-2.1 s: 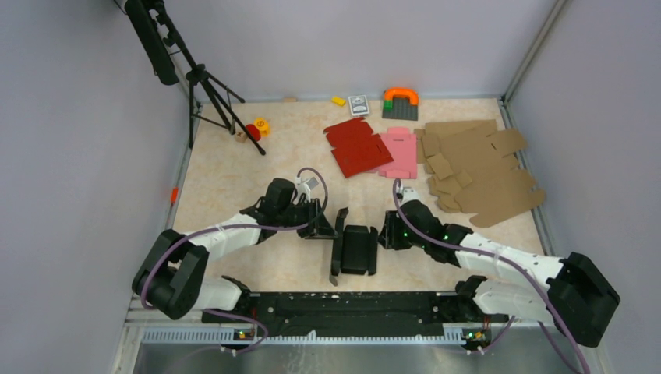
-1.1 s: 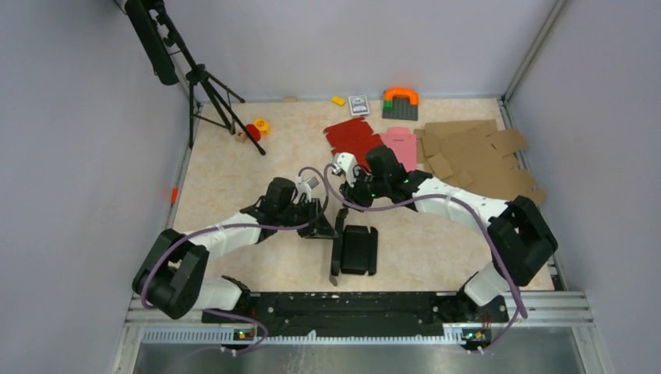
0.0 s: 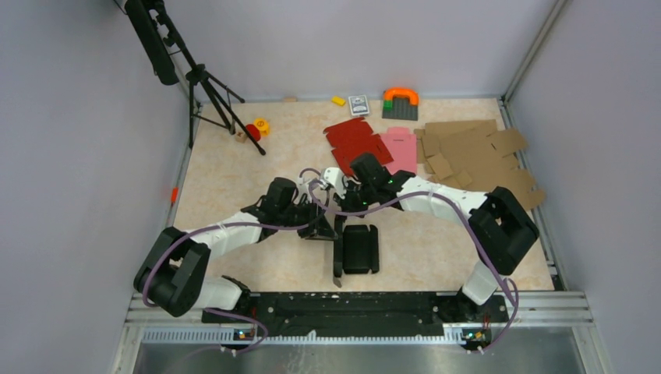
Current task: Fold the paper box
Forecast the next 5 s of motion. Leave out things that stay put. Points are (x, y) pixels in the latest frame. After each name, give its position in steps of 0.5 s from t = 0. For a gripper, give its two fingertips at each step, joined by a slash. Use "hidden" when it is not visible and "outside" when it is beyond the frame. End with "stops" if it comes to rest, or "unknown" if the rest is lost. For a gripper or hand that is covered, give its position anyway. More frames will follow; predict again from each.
black paper box: (355, 249) (357, 252) (362, 250) (365, 247) (366, 247) stops
robot's right gripper: (342, 213)/(343, 213) (345, 217)/(345, 217) (343, 222)/(343, 222) (343, 227)/(344, 227) (343, 231)/(344, 231) (344, 232)/(344, 232) (349, 232)/(354, 230) (356, 229)/(381, 221) (381, 236)/(403, 253) (372, 253)/(385, 282) (369, 259)/(380, 289)

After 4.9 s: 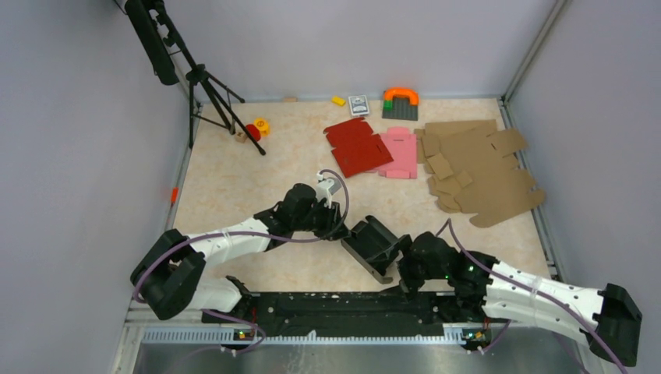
black paper box: (371, 248) (374, 247) (376, 246) (379, 245) (385, 243) (391, 241) (393, 238) (391, 238) (390, 238) (390, 238) (383, 239)
robot's left gripper: (346, 232)/(350, 234) (348, 234)/(352, 236) (348, 235)/(352, 237) (348, 239)/(353, 242) (352, 248)/(356, 251) (358, 242)/(361, 244) (355, 238)/(361, 240) (339, 230)/(354, 237) (340, 238)/(355, 241) (362, 263)/(363, 263) (358, 248)/(358, 248)
robot's right gripper: (368, 260)/(379, 290) (374, 256)/(382, 283) (377, 259)/(382, 279) (380, 262)/(385, 278) (384, 264)/(387, 273) (382, 250)/(390, 277) (388, 237)/(394, 267) (387, 237)/(395, 263) (380, 200)/(407, 202) (392, 206)/(413, 205) (391, 216)/(398, 216)

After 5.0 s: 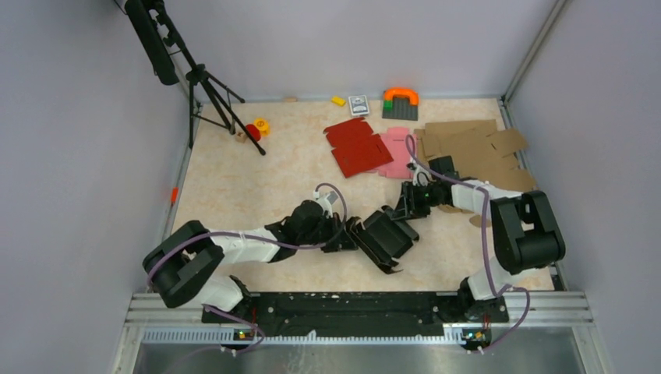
black paper box: (382, 239) (373, 235) (371, 239) (366, 241) (354, 250) (353, 250) (347, 254) (345, 254) (349, 248) (353, 242) (353, 241)
robot's left gripper: (357, 246)/(357, 246) (346, 243)/(348, 243) (336, 245)/(343, 243) (342, 237)/(342, 237) (341, 239)/(341, 239) (317, 240)/(327, 239) (323, 253)/(323, 253) (327, 251)/(327, 251) (327, 242)/(327, 242) (339, 239)/(345, 237) (332, 234)/(345, 231)
robot's right gripper: (391, 218)/(398, 218) (394, 215)/(395, 215) (392, 217)/(394, 217) (378, 222)/(387, 220) (368, 228)/(380, 226) (368, 225)/(379, 224) (361, 232)/(371, 231) (342, 243)/(357, 239) (350, 244)/(366, 240) (354, 240)/(365, 236) (367, 237)/(373, 234)

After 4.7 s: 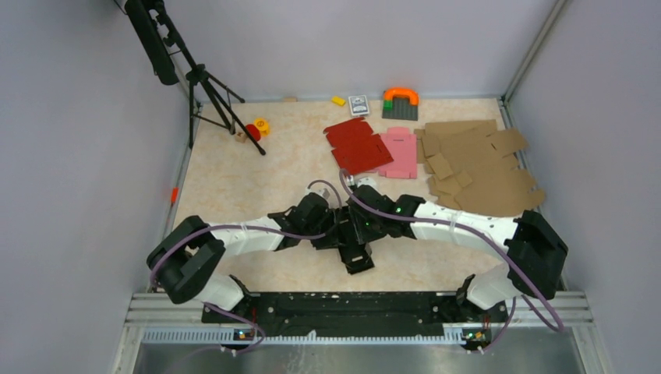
black paper box: (354, 241) (351, 242) (349, 243) (348, 245) (347, 247) (349, 249) (351, 252) stops
robot's left gripper: (339, 245)/(348, 242) (318, 222)/(332, 219) (312, 215)/(321, 210) (323, 219)/(325, 218) (329, 219)/(330, 218) (332, 228)/(333, 227) (328, 238)/(335, 234) (325, 241)/(335, 238) stops
robot's right gripper: (358, 237)/(365, 234) (373, 235)/(379, 233) (373, 237)/(379, 234) (371, 234)/(375, 232) (366, 229)/(370, 227) (364, 231)/(367, 229) stops

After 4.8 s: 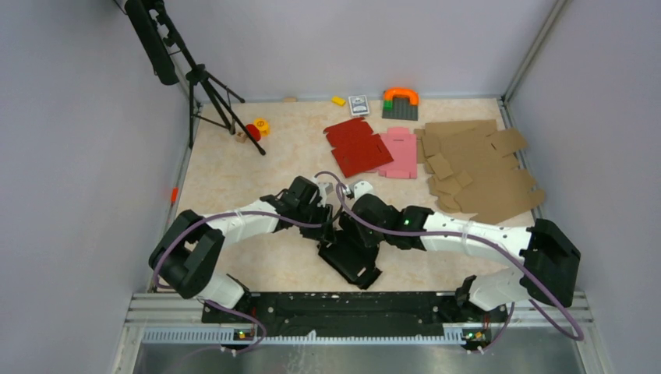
robot's left gripper: (327, 240)/(335, 241) (327, 240)/(331, 241) (330, 239)/(331, 239) (328, 228)/(328, 228) (332, 223)/(332, 223) (330, 220)/(336, 221) (321, 222)/(328, 221) (315, 226)/(316, 226) (324, 234)/(324, 233) (327, 235)/(332, 232) (329, 237)/(335, 235)

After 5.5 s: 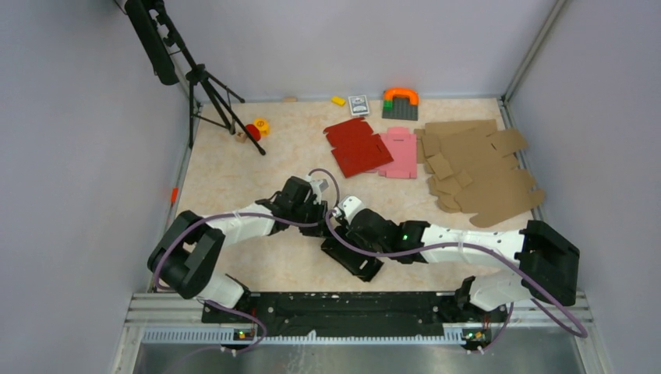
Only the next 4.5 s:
robot's right gripper: (361, 237)/(362, 236) (361, 237)/(361, 236) (353, 242)/(366, 230) (355, 239)/(378, 223) (334, 257)/(346, 250) (336, 260)/(341, 259) (330, 251)/(338, 250) stops

